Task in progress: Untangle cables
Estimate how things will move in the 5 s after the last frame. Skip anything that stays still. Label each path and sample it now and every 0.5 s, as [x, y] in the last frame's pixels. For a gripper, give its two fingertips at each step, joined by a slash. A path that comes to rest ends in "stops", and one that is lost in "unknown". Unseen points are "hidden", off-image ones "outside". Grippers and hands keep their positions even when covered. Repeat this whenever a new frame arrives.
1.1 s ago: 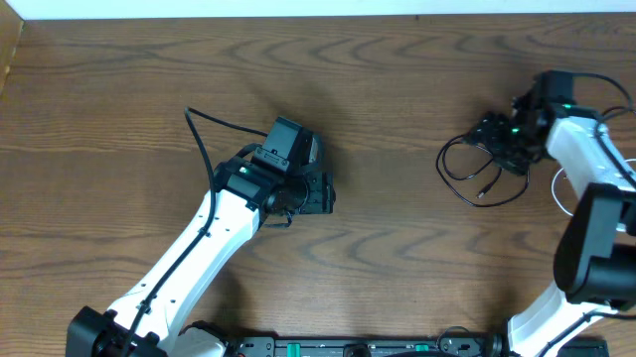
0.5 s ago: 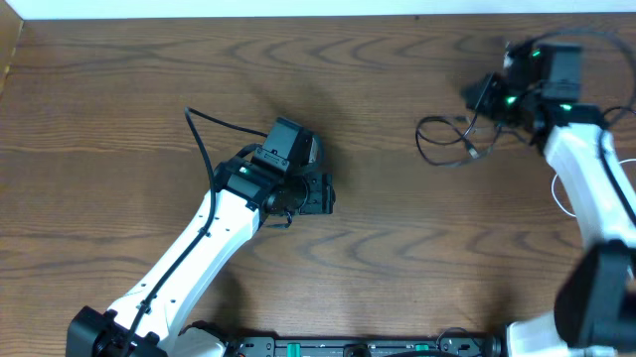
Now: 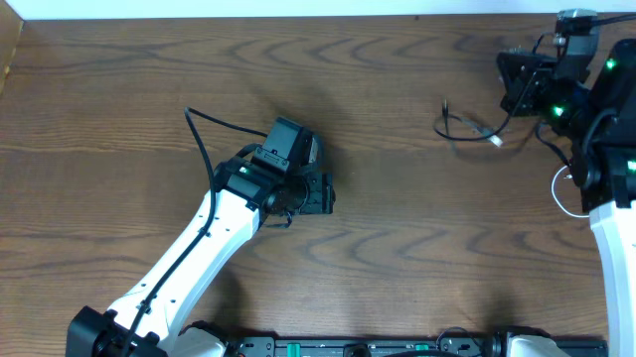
black USB cable: [480, 123] [556, 137] [598, 190] stops
robot's left gripper: [302, 198]/[334, 198] [282, 193]/[315, 193] [279, 193]/[312, 193] [232, 171]/[265, 162] [188, 230]/[232, 213] [182, 234]/[230, 215] stops
robot's right gripper: [499, 61]/[499, 61] [630, 67]/[630, 67] outside [471, 115]/[517, 121] [454, 176]/[501, 181] [463, 201]/[513, 204] [466, 210]/[517, 213] [468, 210]/[520, 212] [471, 201]/[525, 199] [470, 194]/[527, 187] [464, 201]/[518, 197]

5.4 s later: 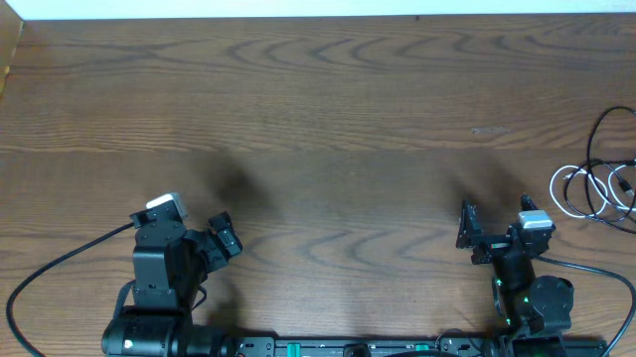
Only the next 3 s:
robot's left gripper: [178, 233]/[226, 214] [173, 238]/[222, 219] [171, 201]/[217, 189] [176, 205]/[225, 196] stops

